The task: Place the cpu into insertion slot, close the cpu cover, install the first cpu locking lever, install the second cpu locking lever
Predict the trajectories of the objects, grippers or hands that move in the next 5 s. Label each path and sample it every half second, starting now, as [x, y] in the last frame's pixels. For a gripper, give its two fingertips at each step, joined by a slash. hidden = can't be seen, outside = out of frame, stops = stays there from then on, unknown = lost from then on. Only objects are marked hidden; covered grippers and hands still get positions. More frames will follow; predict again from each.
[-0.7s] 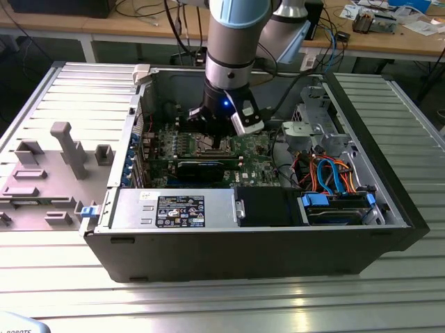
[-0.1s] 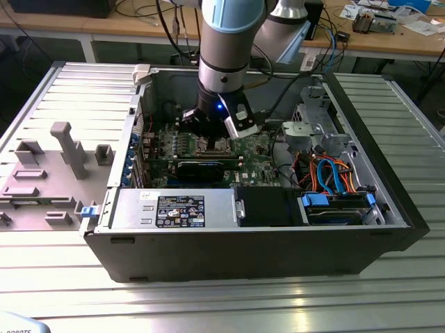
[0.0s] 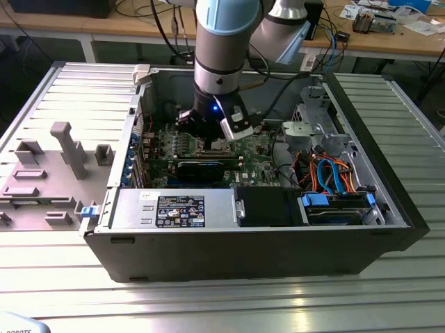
gripper: [209, 148]/[208, 148] [204, 149]/[204, 149] [204, 151]/[203, 151] [202, 154]/[202, 154] [202, 155]/[202, 155] [202, 155]/[202, 155] [198, 156]/[198, 156] [197, 156]/[197, 156] stops

